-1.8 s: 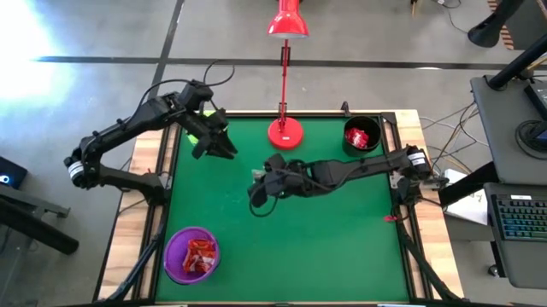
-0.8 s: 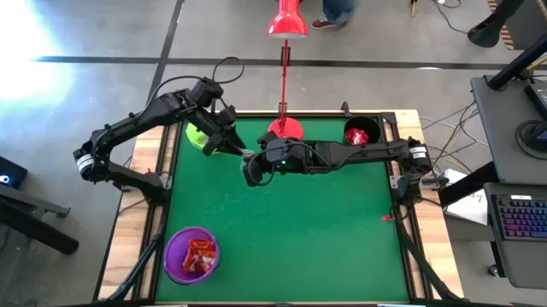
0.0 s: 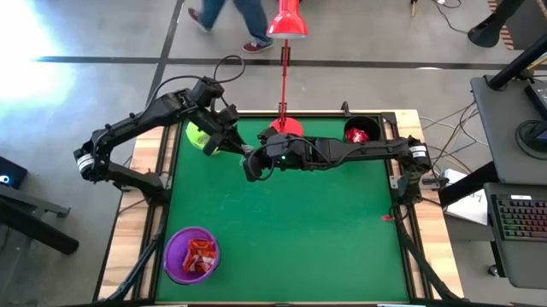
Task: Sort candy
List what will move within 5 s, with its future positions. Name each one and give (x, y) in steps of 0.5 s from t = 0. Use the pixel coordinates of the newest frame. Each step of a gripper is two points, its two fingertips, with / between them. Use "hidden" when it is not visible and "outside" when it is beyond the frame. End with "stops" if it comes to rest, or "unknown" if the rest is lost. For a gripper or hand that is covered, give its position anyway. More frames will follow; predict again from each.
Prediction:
pale green wrapped candy: (245, 155) (245, 154) (245, 154) (245, 153) (231, 146) (215, 139) (215, 136) hidden hidden hidden (211, 136)
robot's left gripper: (247, 149)/(244, 153) (247, 149)/(246, 150) (247, 151)/(247, 151) (246, 151)/(246, 151) (238, 149)/(238, 149) (212, 135)/(212, 135) (209, 132)/(209, 132) (211, 132)/(211, 132) (212, 131)/(213, 133) (208, 126)/(212, 131) (205, 120)/(208, 126)
robot's right gripper: (246, 153)/(246, 153) (245, 153)/(245, 152) (245, 153)/(245, 152) (242, 155)/(247, 151) (252, 156)/(258, 151) (263, 162)/(269, 156) (264, 157)/(270, 150) (271, 157)/(275, 149) (279, 160)/(283, 152) (289, 163)/(294, 155) (304, 166)/(310, 159)

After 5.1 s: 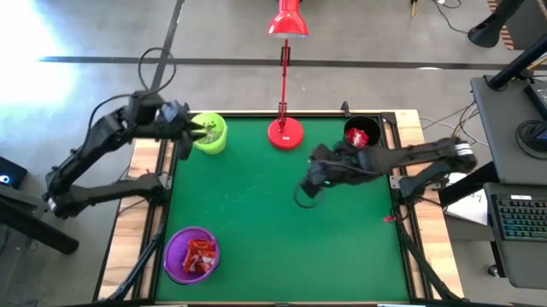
robot's left gripper: (204, 127)/(207, 132) (210, 142)/(210, 147) (207, 149)/(205, 153) (208, 146)/(206, 149) (198, 170)/(194, 177) (198, 174)/(193, 181) (202, 175)/(198, 181) (202, 140)/(204, 147) (202, 135)/(205, 141) (202, 137)/(204, 143) (205, 141)/(207, 147)
robot's right gripper: (307, 168)/(313, 161) (305, 199)/(307, 190) (306, 216)/(307, 208) (303, 220)/(304, 210) (317, 213)/(316, 202) (318, 212)/(317, 202) (318, 213)/(318, 203) (320, 217)/(320, 208) (340, 205)/(338, 196) (368, 213)/(361, 204) (361, 212)/(355, 203)

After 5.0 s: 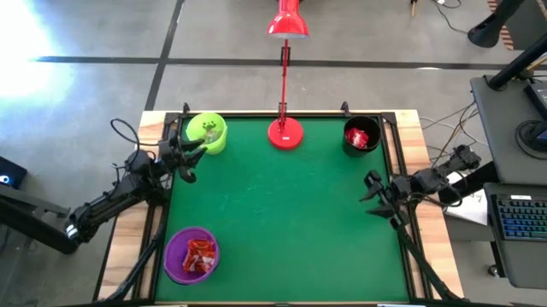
robot's left gripper: (205, 141)/(207, 147) (208, 145)/(211, 151) (212, 157)/(213, 164) (213, 152)/(214, 159) stops
robot's right gripper: (361, 212)/(355, 203) (373, 236)/(364, 229) (364, 232)/(357, 224) stops

